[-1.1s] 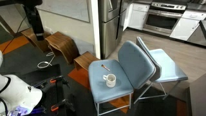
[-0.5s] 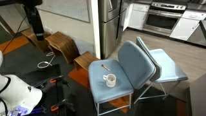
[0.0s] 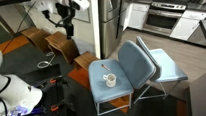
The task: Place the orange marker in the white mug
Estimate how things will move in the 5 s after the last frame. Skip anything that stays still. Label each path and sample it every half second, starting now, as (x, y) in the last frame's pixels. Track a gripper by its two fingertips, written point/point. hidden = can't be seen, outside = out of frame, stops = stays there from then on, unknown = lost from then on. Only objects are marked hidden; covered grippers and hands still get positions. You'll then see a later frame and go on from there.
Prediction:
gripper: (69, 39)/(65, 28) (91, 46)/(91, 37) (101, 55)/(103, 47) (102, 61)/(105, 54) (103, 63)/(106, 57) (103, 64)/(106, 58) (100, 65)/(105, 61) (101, 67)/(106, 63) (103, 68)/(107, 65) (104, 67)/(105, 65) (106, 65)/(106, 64)

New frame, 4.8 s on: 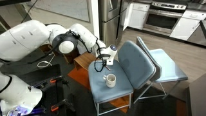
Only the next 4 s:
orange marker: (106, 67) (109, 64) (108, 64) hidden hidden hidden hidden hidden (110, 80)
gripper: (105, 66)/(106, 65) (108, 63)/(109, 62) (107, 62)/(108, 61) (106, 62)/(107, 62) (107, 66)/(108, 65) (107, 69)/(108, 68) (110, 73)/(111, 72) (110, 75)/(115, 73) (109, 73)/(117, 70)

